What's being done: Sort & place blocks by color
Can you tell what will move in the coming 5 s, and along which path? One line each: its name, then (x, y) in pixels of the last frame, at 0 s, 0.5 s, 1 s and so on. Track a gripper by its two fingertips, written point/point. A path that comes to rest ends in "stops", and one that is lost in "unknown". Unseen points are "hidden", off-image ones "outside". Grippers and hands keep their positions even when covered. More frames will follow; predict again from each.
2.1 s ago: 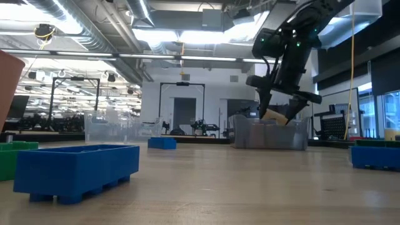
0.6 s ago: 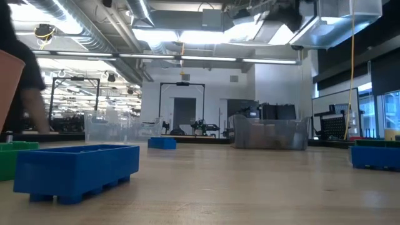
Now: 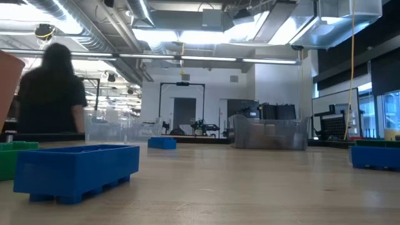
blue block: (162, 143) (162, 143) (162, 143) (162, 143) (162, 143) (169, 119) (176, 30) hidden hidden hidden (138, 77)
robot's left gripper: outside outside (182, 22)/(185, 6) (167, 118)/(155, 122) (167, 143)/(154, 148) (155, 139)/(149, 140) (188, 33)/(188, 26) outside outside outside (138, 82)/(144, 81)

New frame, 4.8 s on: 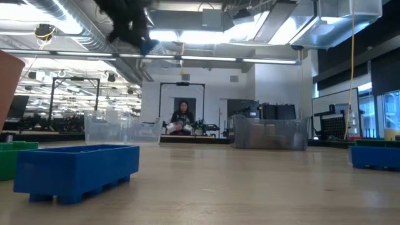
blue block: (147, 46) (132, 102) (127, 125) (126, 138) stops
robot's left gripper: (148, 51)/(153, 48) (122, 112)/(127, 112) (124, 118)/(130, 119) (126, 117)/(134, 117) (170, 53)/(176, 44) outside outside outside outside stops
robot's right gripper: outside outside outside outside outside outside outside outside/(287, 34) (394, 92)/(387, 111) outside/(393, 158) outside/(398, 169)

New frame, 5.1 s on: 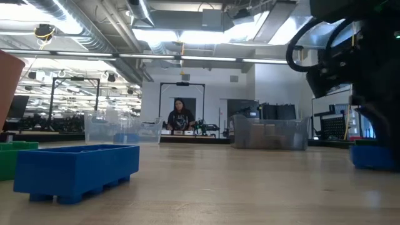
blue block: (377, 157) (284, 71) (215, 10) (211, 4) (211, 2) (211, 2) (171, 17) (129, 45) (121, 100) (113, 134) (111, 138)
robot's left gripper: outside outside outside outside outside outside (159, 10)/(162, 3) (134, 38)/(139, 35) (128, 103)/(133, 103) (120, 124)/(130, 127) (166, 64)/(177, 51)
robot's right gripper: outside/(399, 166) (263, 42)/(262, 58) outside/(206, 11) outside/(205, 6) outside outside (233, 5)/(237, 38) (244, 29)/(251, 53) (244, 28)/(252, 54) (243, 28)/(252, 54) (245, 33)/(254, 57)

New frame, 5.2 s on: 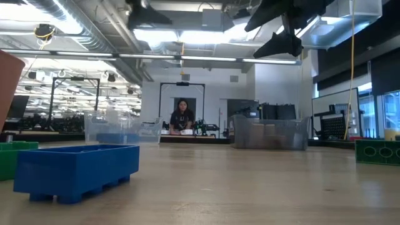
blue block: (76, 173) (76, 173) (76, 173) (76, 173) (85, 155) (107, 93) (134, 44) (151, 29) (140, 55) (127, 97) (125, 121)
robot's left gripper: (173, 23)/(182, 1) (162, 30)/(177, 0) (145, 56)/(180, 22) (93, 132)/(147, 117) (73, 176)/(129, 172) (112, 103)/(124, 101) (130, 31)/(135, 27) (156, 35)/(157, 26) (153, 46)/(155, 38) (125, 107)/(130, 105) (119, 116)/(132, 112)
robot's right gripper: (246, 33)/(254, 57) (247, 25)/(256, 51) (249, 33)/(261, 57) (250, 34)/(261, 58) (250, 35)/(261, 58) (250, 36)/(261, 58) (249, 35)/(261, 58) outside/(239, 27) outside/(234, 17) outside/(235, 22) outside/(235, 23)

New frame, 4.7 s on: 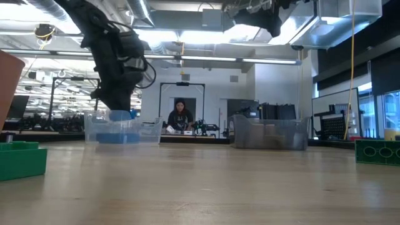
blue block: (123, 116) (126, 124) (128, 132) (129, 137) stops
green block: (379, 153) (379, 153) (379, 153) (354, 131) (294, 78) (233, 24) (207, 4) (200, 6) (198, 5) (194, 5) (178, 11)
robot's left gripper: (122, 116)/(128, 114) (136, 94)/(149, 84) (151, 4)/outside outside outside (151, 1)/outside outside (197, 1)/outside (200, 4)/outside outside (172, 12)/(173, 6)
robot's right gripper: outside/(235, 23) outside/(236, 24) (305, 56)/(312, 82) (378, 143)/(379, 139) (396, 155)/(393, 153) (240, 38)/(242, 48) outside/(200, 1) (194, 1)/(195, 11) outside/(194, 6) outside/(194, 7) (225, 7)/(230, 42)

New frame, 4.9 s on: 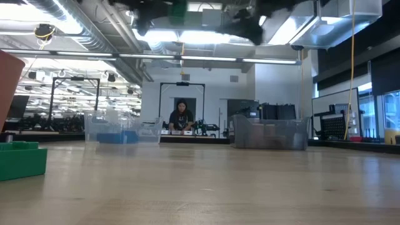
robot's left gripper: (183, 9)/(184, 2) (93, 6)/outside outside outside outside (48, 0)/outside (63, 95)/(80, 90) (60, 98)/(80, 94) (45, 109)/(72, 108) outside/(29, 125) (17, 123)/(35, 126)
robot's right gripper: outside/(215, 31) (268, 54)/(272, 80) (269, 60)/(274, 84) (269, 60)/(273, 84) (267, 54)/(270, 81) (270, 54)/(271, 81) (312, 4)/(299, 62) outside/(308, 26) outside outside outside

